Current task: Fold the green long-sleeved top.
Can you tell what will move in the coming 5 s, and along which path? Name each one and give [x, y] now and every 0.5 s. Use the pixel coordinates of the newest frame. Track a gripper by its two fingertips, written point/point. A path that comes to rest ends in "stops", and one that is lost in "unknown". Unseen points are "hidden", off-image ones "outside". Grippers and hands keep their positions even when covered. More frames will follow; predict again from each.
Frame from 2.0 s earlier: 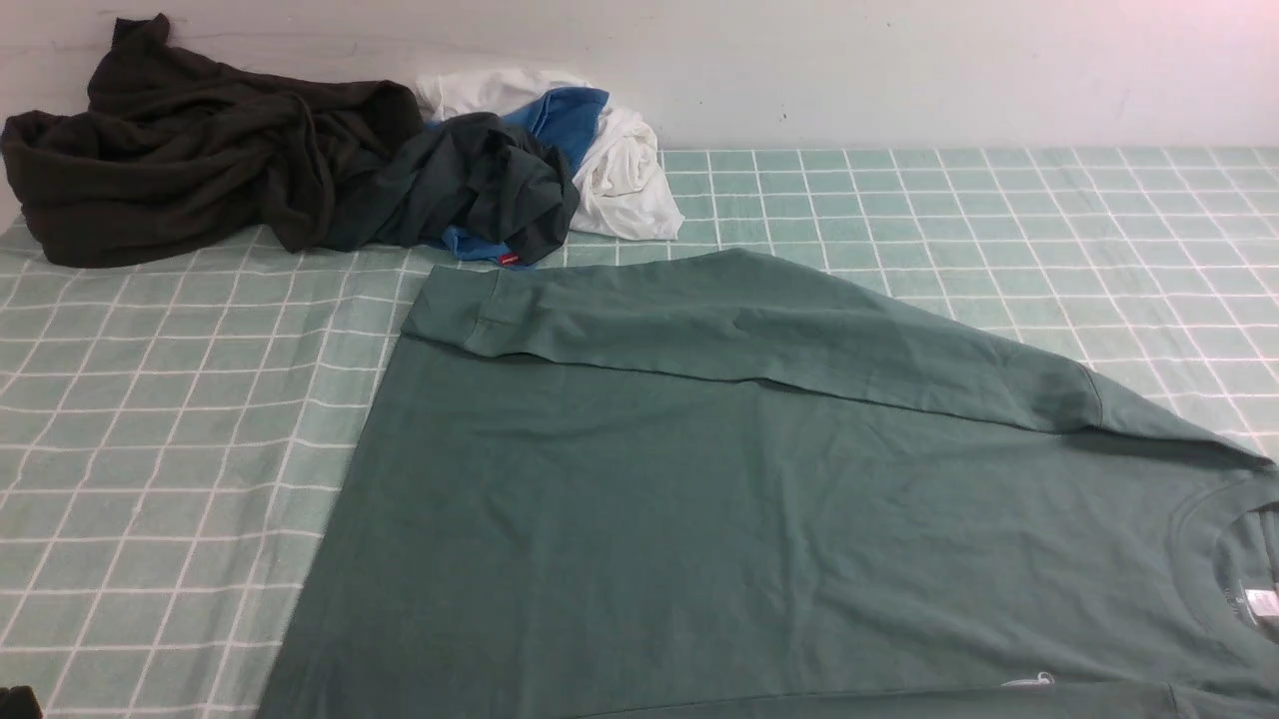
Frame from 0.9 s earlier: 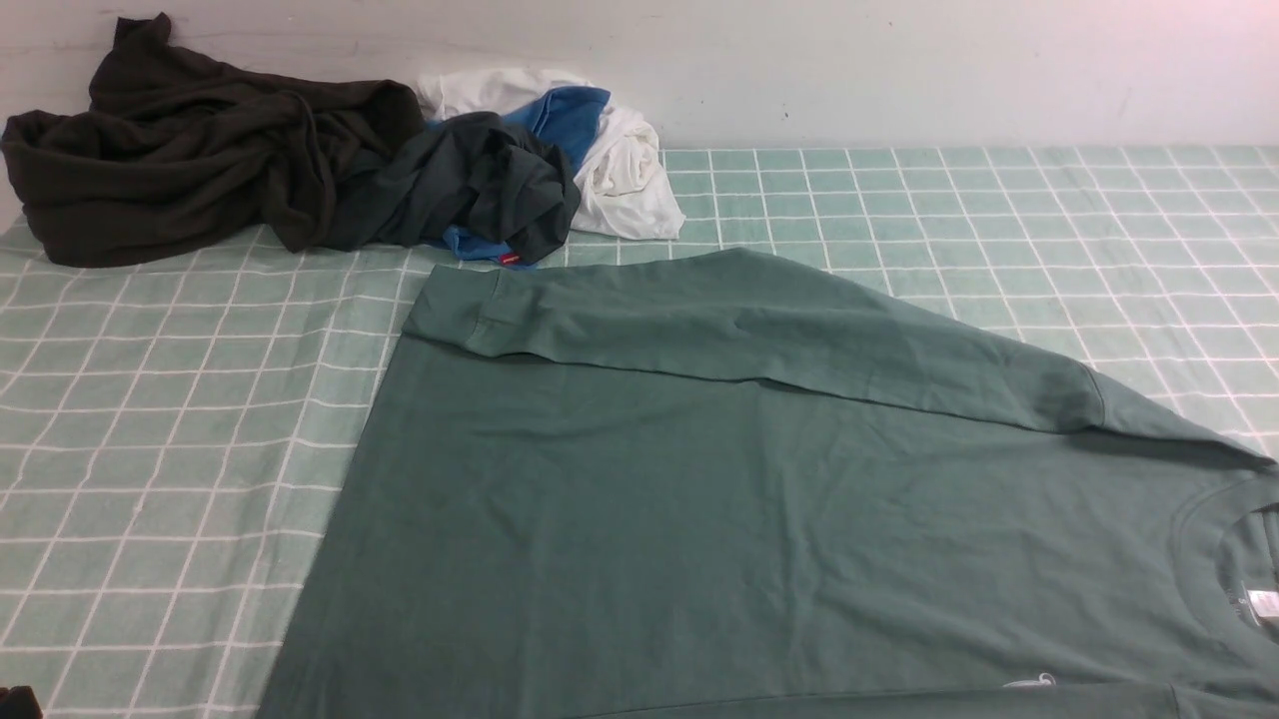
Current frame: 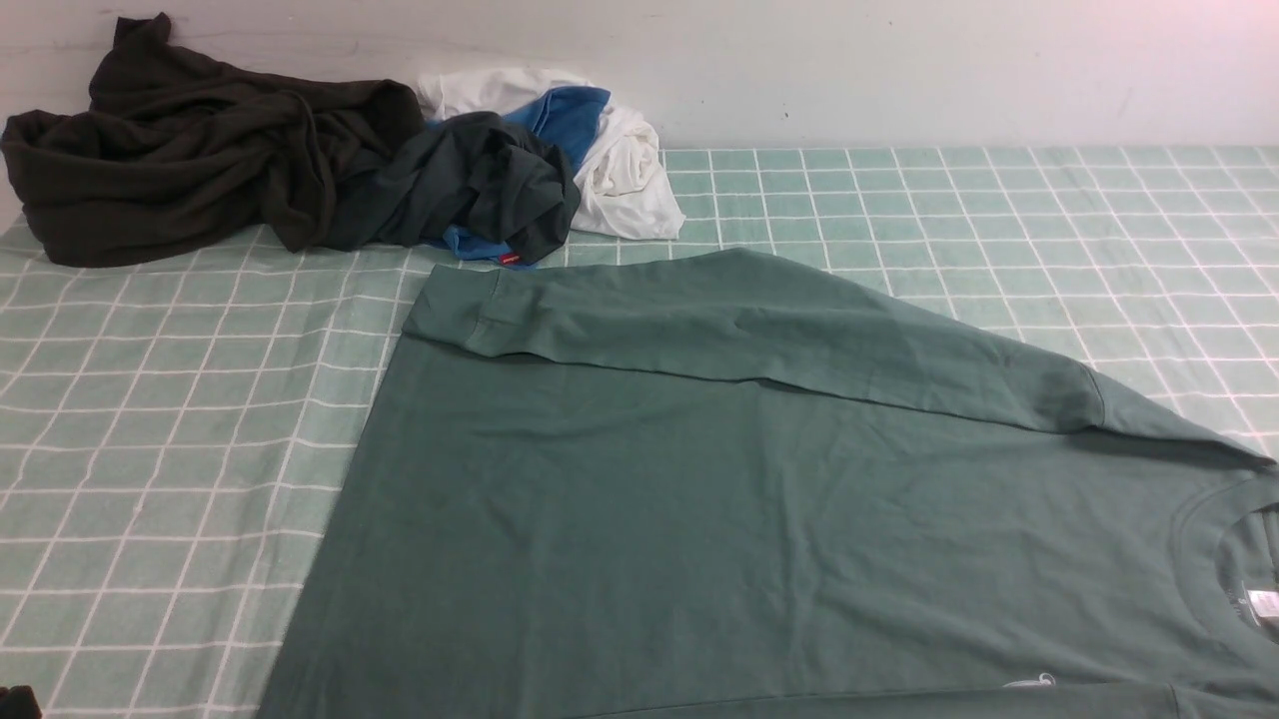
left gripper: outside outside outside [100, 585]/[100, 659] outside outside [448, 525]/[472, 531] [476, 387]/[492, 383] [458, 338]/[478, 340] [450, 297]/[475, 302] [467, 203]/[491, 205]
right gripper: outside outside outside outside outside [1163, 663]/[1195, 715] [1177, 597]/[1205, 667] [1213, 553]/[1219, 611] [1198, 523]/[1207, 585] [1185, 499]/[1197, 563] [1179, 501]/[1193, 562]

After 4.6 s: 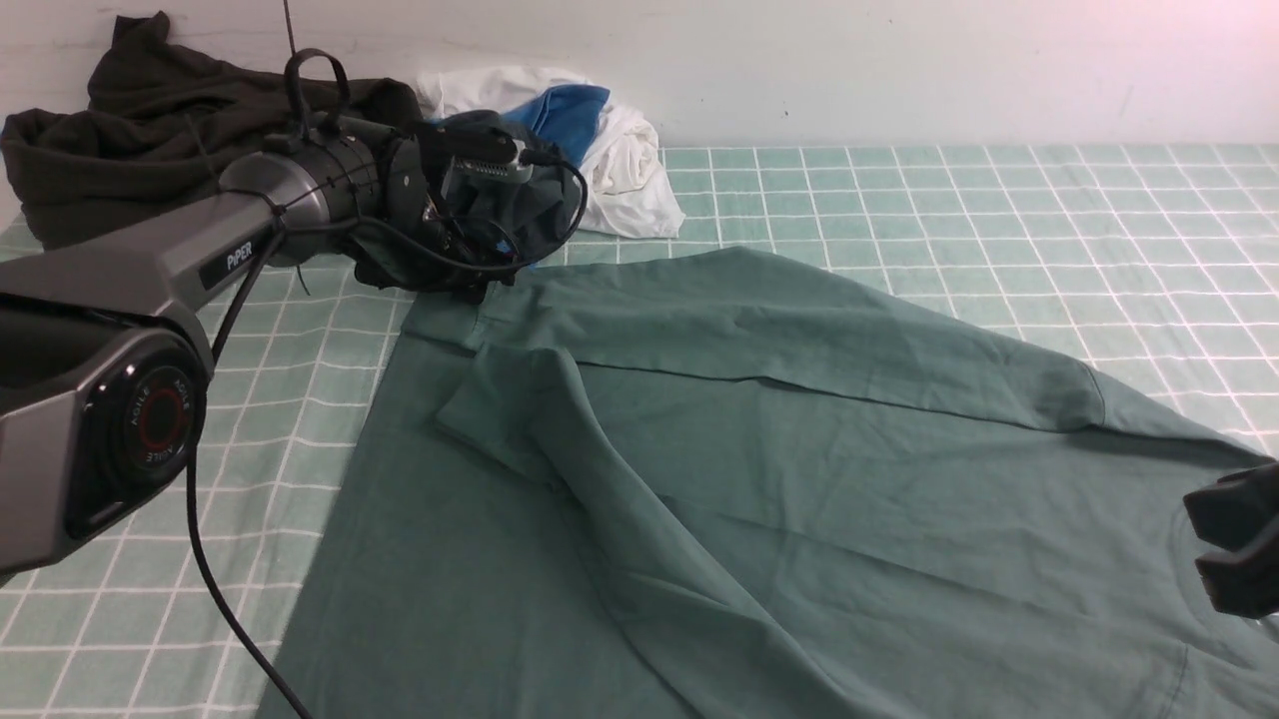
green long-sleeved top: [767, 523] [761, 511] [755, 499] [763, 538] stops
left gripper: [456, 296]/[482, 298] [470, 180]/[494, 182] [484, 64]/[506, 66] [372, 268]/[392, 272] outside outside outside outside outside outside outside
right gripper: [1185, 499]/[1197, 563] [1178, 501]/[1192, 562] [1171, 503]/[1187, 561] [1177, 519]/[1225, 609] outside outside outside outside outside outside outside

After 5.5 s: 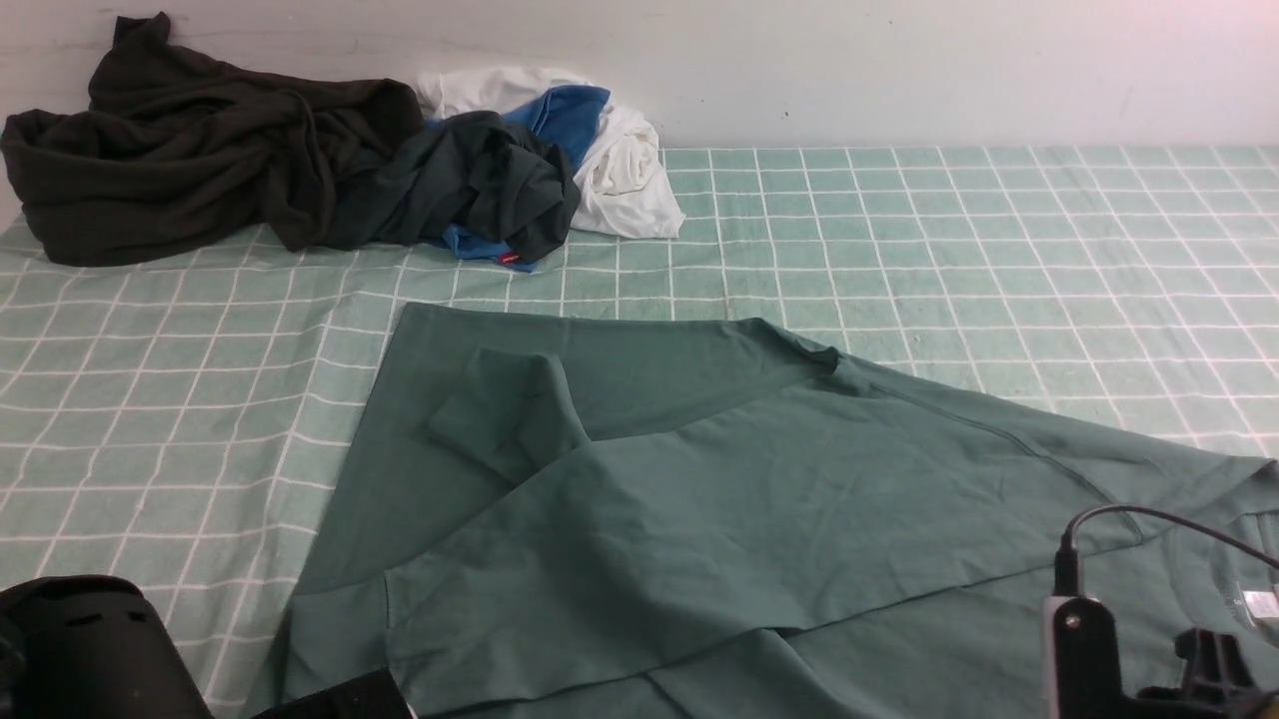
green long-sleeved top: [759, 547] [759, 546] [752, 521] [740, 447] [742, 443] [743, 439] [764, 436] [833, 425] [764, 432] [695, 439] [668, 441]
left gripper: outside outside outside [335, 305]/[359, 310] [351, 290]/[395, 304] [385, 284]/[435, 302] [451, 276]/[465, 276] [376, 144]/[400, 140] outside outside outside
right gripper: outside outside [1143, 628]/[1164, 636] [1090, 434]/[1116, 451] [1152, 419]/[1180, 461] [1203, 423]/[1230, 477] [1211, 487]/[1227, 507] outside outside [562, 274]/[586, 294] [767, 296]/[825, 359]

